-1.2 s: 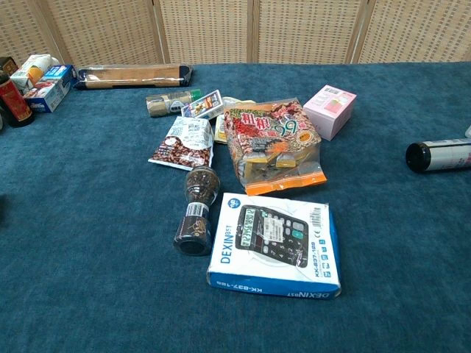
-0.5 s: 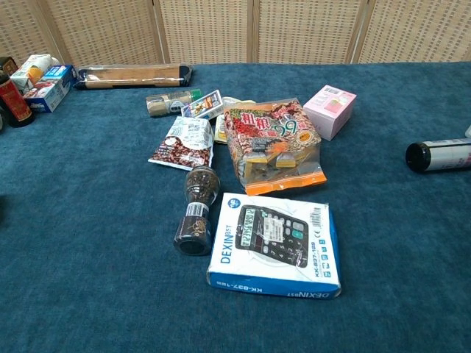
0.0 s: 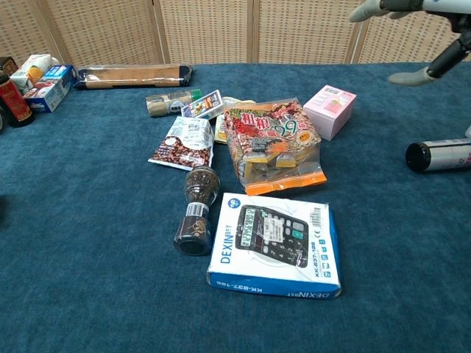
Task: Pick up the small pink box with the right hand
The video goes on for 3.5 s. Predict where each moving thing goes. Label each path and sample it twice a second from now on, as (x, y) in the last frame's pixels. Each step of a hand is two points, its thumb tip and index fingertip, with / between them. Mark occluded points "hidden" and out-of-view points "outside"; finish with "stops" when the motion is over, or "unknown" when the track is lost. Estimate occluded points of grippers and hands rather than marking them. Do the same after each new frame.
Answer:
small pink box: (329, 112) (329, 112) (329, 112) (329, 112) (329, 112) (335, 110) (344, 67) (352, 1)
right robot hand: (389, 79)/(350, 19) (348, 89)/(308, 41) (338, 104)/(298, 67) (342, 119)/(300, 87) (345, 130)/(302, 101) (343, 121)/(310, 98) (357, 78)/(324, 54) (370, 11)/(335, 0)

